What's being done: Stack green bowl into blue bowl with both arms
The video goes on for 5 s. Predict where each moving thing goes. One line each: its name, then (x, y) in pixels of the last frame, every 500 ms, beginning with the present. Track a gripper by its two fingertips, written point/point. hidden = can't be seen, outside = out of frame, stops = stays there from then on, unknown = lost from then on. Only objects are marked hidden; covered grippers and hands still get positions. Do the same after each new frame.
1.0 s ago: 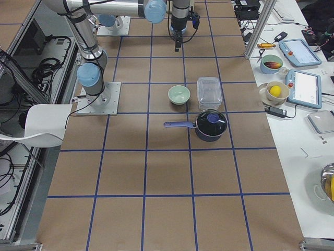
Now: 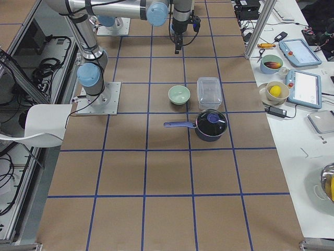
green bowl: (179, 95) (179, 95) (179, 95) (179, 95) (177, 95) (176, 95) (178, 92) (180, 90) (182, 86) (181, 72) (180, 59)
blue bowl: (178, 28) (178, 28) (178, 28) (178, 28) (179, 29) (179, 30) (178, 38) (178, 46) (177, 52) stops
left gripper: outside outside (181, 19)/(181, 16) (178, 33)/(178, 30) (179, 35)/(179, 32) (179, 36)/(179, 34) (178, 42)/(178, 40) (177, 48)/(177, 46) (176, 53)/(176, 51) outside outside
right gripper: (177, 54)/(177, 50) (182, 77)/(183, 73) (185, 96)/(185, 92) (182, 106)/(182, 101) (180, 106)/(180, 102) (179, 105)/(179, 103) (181, 103)/(181, 101) (184, 101)/(184, 99) (186, 98)/(186, 95) (184, 83)/(184, 80) (182, 67)/(182, 65)

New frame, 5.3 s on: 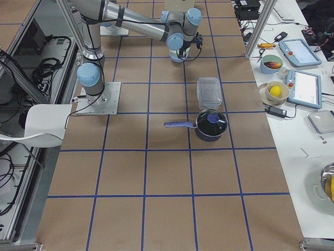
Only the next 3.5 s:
right gripper: (181, 56)/(181, 54) (182, 57)/(182, 55) (183, 58)/(183, 55) (185, 59)/(185, 56) (187, 61)/(187, 57) (183, 56)/(183, 51) (179, 50)/(179, 46) (175, 46)/(176, 42)

